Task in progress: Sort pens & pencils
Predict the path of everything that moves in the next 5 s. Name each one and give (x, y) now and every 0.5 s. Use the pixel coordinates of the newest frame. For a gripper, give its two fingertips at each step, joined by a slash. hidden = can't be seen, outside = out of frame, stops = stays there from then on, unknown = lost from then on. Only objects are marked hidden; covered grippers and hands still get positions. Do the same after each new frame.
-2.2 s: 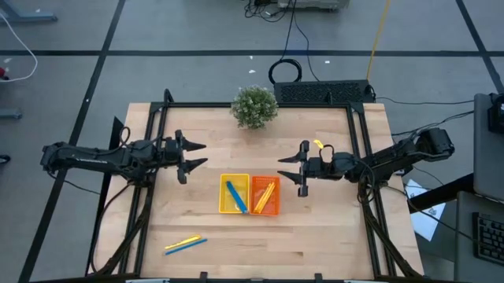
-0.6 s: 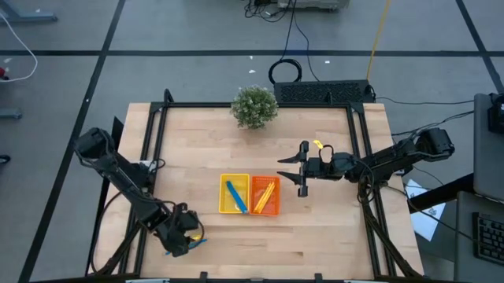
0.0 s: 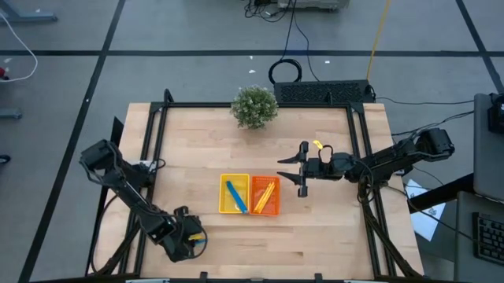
yellow pen: (184, 241) (181, 238) (179, 235) (180, 234) (185, 232) (186, 230) (186, 229) (187, 227) (187, 219) (209, 184) (221, 162)
robot's left gripper: (195, 227)/(197, 240) (188, 217)/(191, 229) (187, 224)/(188, 226) (194, 226)/(194, 226) (197, 214)/(197, 214) (194, 222)/(196, 227) (194, 219)/(198, 226) (189, 218)/(193, 224) (194, 213)/(195, 215) (211, 163)/(211, 165) (226, 157)/(226, 158)

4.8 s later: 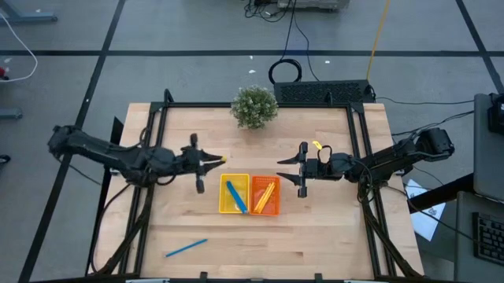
yellow pen: (222, 163) (220, 161) (227, 162) (247, 166) (248, 166) (247, 166) (250, 165) (257, 167) (255, 166) (259, 164) (272, 161)
robot's left gripper: (225, 158)/(225, 160) (222, 158)/(223, 160) (224, 157)/(225, 159) (250, 163)/(250, 164) (250, 163)/(250, 165) (249, 164)/(249, 166) (254, 162)/(254, 164) (259, 162)/(259, 164) (257, 161)/(258, 163) (253, 155)/(254, 165) (218, 146)/(220, 159)
robot's right gripper: (277, 172)/(277, 163) (277, 172)/(277, 163) (276, 173)/(276, 165) (255, 172)/(256, 163) (251, 174)/(252, 165) (251, 173)/(252, 165) (251, 172)/(252, 164) (251, 173)/(252, 165) (251, 170)/(252, 168) (254, 169)/(254, 168) (270, 167)/(270, 166)

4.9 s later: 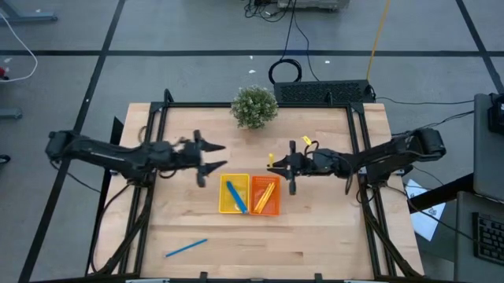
yellow pen: (271, 161) (276, 161) (280, 161) (271, 182) (265, 194) (262, 191) (261, 190) (262, 193) (264, 195) stops
robot's left gripper: (226, 147)/(228, 161) (208, 148)/(209, 161) stops
robot's right gripper: (267, 167)/(267, 166) (275, 166)/(275, 165) (275, 167)/(275, 165) (274, 180)/(274, 179) (267, 189)/(267, 187) (269, 188)/(269, 185) (273, 188)/(272, 185) (265, 185)/(264, 184) (253, 186)/(253, 186) (273, 157)/(273, 157) (293, 152)/(293, 152)

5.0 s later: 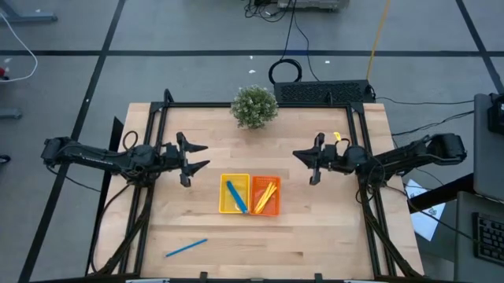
blue pencil: (187, 248) (187, 248) (187, 248) (187, 248) (187, 248) (187, 248) (187, 248) (187, 248) (185, 242) (196, 239) (219, 229)
robot's left gripper: (208, 148)/(210, 161) (208, 148)/(210, 161) (209, 148)/(211, 161) (218, 172)/(218, 186) (183, 232)/(184, 244) (160, 246)/(167, 256) (161, 252)/(167, 263) (164, 248)/(168, 256) (166, 251)/(167, 251) (174, 249)/(174, 249) (200, 237)/(200, 237)

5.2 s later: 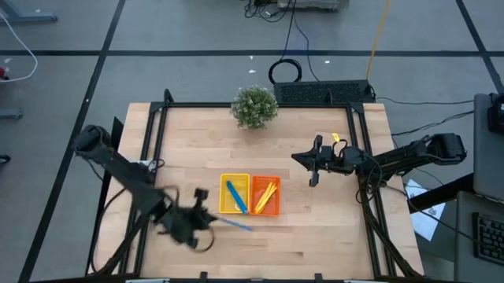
blue pencil: (231, 222) (260, 179) (231, 159) (225, 155) (228, 170) (232, 188) (234, 195) stops
pair of blue pencils: (236, 197) (236, 197) (236, 197) (236, 197) (236, 197) (236, 197) (236, 197) (236, 197) (236, 197) (231, 197) (222, 199)
robot's left gripper: (217, 219)/(217, 219) (245, 179)/(245, 179) (230, 165)/(230, 165) (226, 163)/(226, 163) (226, 164)/(226, 164) (227, 179)/(227, 179) (225, 182)/(225, 182) stops

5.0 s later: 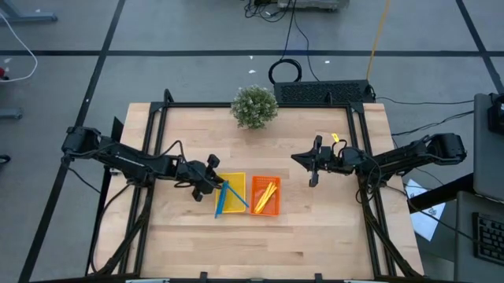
blue pencil: (237, 195) (234, 193) (226, 200) stops
robot's left gripper: (224, 181)/(224, 182) (225, 180)/(223, 183) (228, 178)/(226, 182) (229, 165)/(228, 170) (199, 131)/(199, 132) (200, 146)/(200, 146) (193, 150)/(193, 150) (194, 153)/(194, 153) (198, 165)/(198, 165) (199, 161)/(199, 162) (199, 160)/(199, 161)
robot's right gripper: (291, 156)/(291, 156) (291, 156)/(291, 156) (291, 156)/(291, 156) (291, 156)/(291, 156) (291, 156)/(291, 156) (291, 156)/(291, 156) (291, 157)/(291, 157) (291, 157)/(291, 157) (291, 157)/(291, 157) (297, 155)/(297, 155) (312, 158)/(312, 158)

